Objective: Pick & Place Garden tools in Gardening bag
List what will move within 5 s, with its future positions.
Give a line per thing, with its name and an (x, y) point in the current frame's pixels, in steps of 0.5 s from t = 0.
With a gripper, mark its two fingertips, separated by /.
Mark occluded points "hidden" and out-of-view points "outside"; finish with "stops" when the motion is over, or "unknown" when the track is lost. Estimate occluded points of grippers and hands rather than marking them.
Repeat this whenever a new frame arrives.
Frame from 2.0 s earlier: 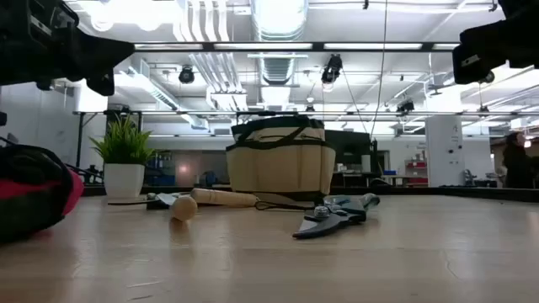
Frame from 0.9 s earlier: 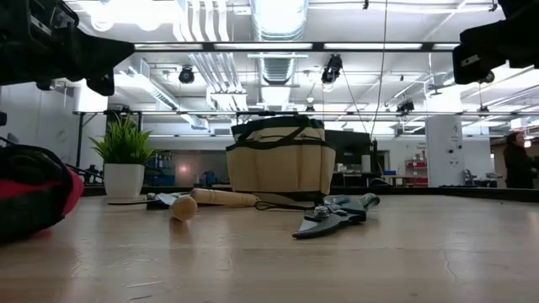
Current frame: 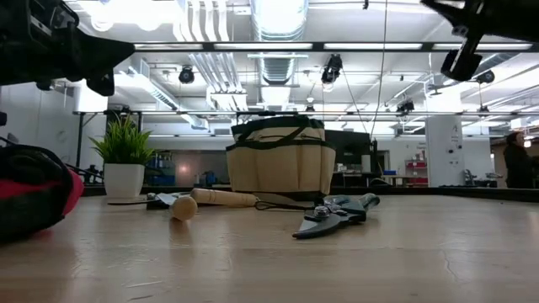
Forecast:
dark pruning shears with curved blade: (337, 214) (337, 214) (337, 214) (337, 214) (337, 214) (337, 214) (337, 214) (338, 215) (307, 196) (283, 176) (266, 182)
robot's right gripper: (418, 2)/(418, 2) (390, 15)/(390, 16) (334, 56)/(334, 56) (285, 124)/(297, 135) (249, 177)/(264, 182) (268, 201)/(281, 201) (274, 205)/(278, 205) (258, 185)/(258, 185) (248, 96)/(248, 96) (250, 56)/(250, 56) (246, 30)/(246, 30)

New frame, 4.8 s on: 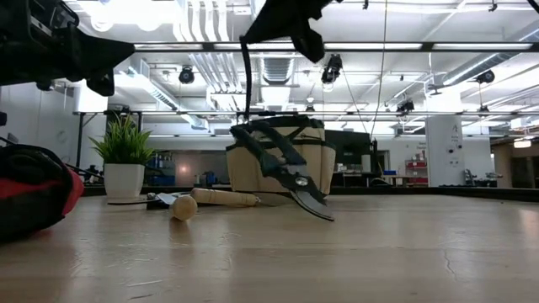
dark pruning shears with curved blade: (282, 168) (241, 204) (238, 205) (236, 206) (234, 207) (234, 207) (234, 207) (234, 206) (233, 205) (212, 181) (202, 187)
wide trowel with wooden handle: (177, 205) (190, 201) (190, 201) (190, 201) (189, 200) (185, 200) (182, 200) (186, 205) (194, 212) (187, 211) (179, 207)
robot's right gripper: (246, 41)/(246, 41) (245, 37)/(245, 37) (222, 74)/(225, 80) (133, 117)/(146, 135) (134, 181)/(144, 188) (151, 205)/(160, 206) (155, 222)/(160, 222) (168, 203)/(168, 203) (159, 149)/(159, 149) (153, 77)/(153, 77) (174, 99)/(174, 99)

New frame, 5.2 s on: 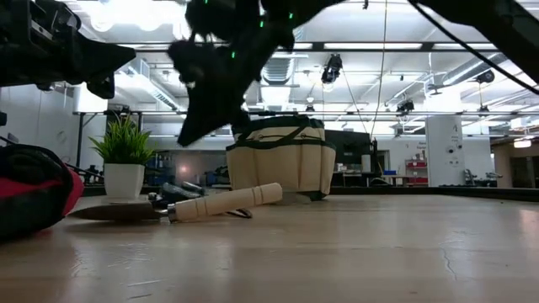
dark pruning shears with curved blade: (205, 200) (206, 200) (206, 200) (207, 200) (211, 196) (218, 184) (226, 173) (241, 126) (257, 80) (283, 70) (304, 66)
green-handled garden snips: (173, 201) (173, 201) (173, 201) (173, 201) (178, 201) (186, 201) (194, 201) stops
wide trowel with wooden handle: (179, 207) (179, 208) (179, 208) (180, 208) (184, 209) (190, 209) (196, 210) stops
narrow trowel with wooden handle: (253, 197) (253, 196) (253, 195) (253, 195) (254, 196) (257, 196) (260, 197) stops
robot's right gripper: (182, 145)/(182, 145) (159, 147)/(159, 147) (129, 172)/(146, 183) (128, 175)/(149, 182) (125, 202)/(146, 207) (146, 208)/(146, 208) (158, 130)/(158, 130) (204, 60)/(204, 60) (239, 23)/(239, 23) (265, 23)/(265, 23) (285, 20)/(285, 20)

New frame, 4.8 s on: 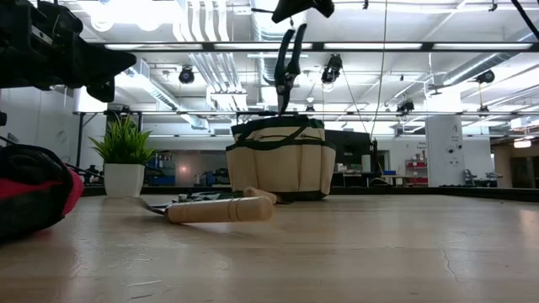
dark pruning shears with curved blade: (286, 69) (331, 61) (337, 86) (337, 98) (318, 72) (318, 65) (327, 87) (329, 114) (327, 127) (326, 130) (325, 132)
robot's right gripper: (273, 22)/(273, 22) (310, 19)/(310, 19) (331, 46)/(331, 46) (320, 60)/(320, 60) (297, 34)/(297, 34) (294, 17)/(294, 17) (314, 46)/(314, 46) (311, 75)/(311, 75) (306, 88)/(306, 88) (298, 86)/(298, 86) (295, 101)/(295, 101)

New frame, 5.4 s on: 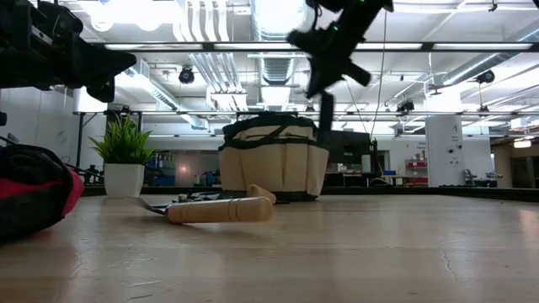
dark pruning shears with curved blade: (323, 133) (307, 129) (310, 139) (313, 147) (313, 147) (313, 147) (313, 147) (318, 150) stops
robot's right gripper: (306, 99)/(306, 99) (288, 90)/(288, 90) (297, 104)/(297, 104) (281, 88)/(291, 95) (251, 56)/(263, 69) (235, 103)/(247, 112) (238, 125)/(243, 129) (261, 132)/(261, 132) (268, 128)/(268, 128) (264, 102)/(265, 103) (256, 67)/(261, 78)

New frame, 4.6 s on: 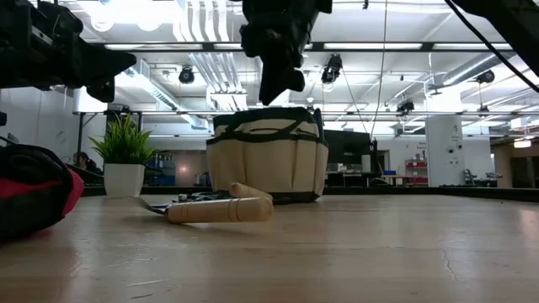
green-handled garden snips: (195, 201) (195, 201) (195, 201) (195, 201) (195, 201) (195, 201) (195, 201) (195, 201) (187, 201) (184, 142) (179, 70)
robot's left gripper: (133, 66)/(133, 66) (133, 64)/(133, 63) (138, 36)/(138, 35) (151, 93)/(153, 84) (175, 143)/(190, 125) (203, 160)/(219, 145) (209, 171)/(227, 159) (199, 193)/(216, 186) (203, 197)/(207, 195) (204, 154)/(206, 151) (199, 62)/(200, 58)
robot's right gripper: (263, 98)/(265, 102) (253, 53)/(259, 67) (255, 25)/(263, 41) (255, 17)/(263, 33) (270, 9)/(276, 24) outside (383, 16)/(383, 18) (397, 34)/(397, 35) (410, 80)/(409, 81) (411, 86)/(411, 87) (404, 93)/(404, 94)

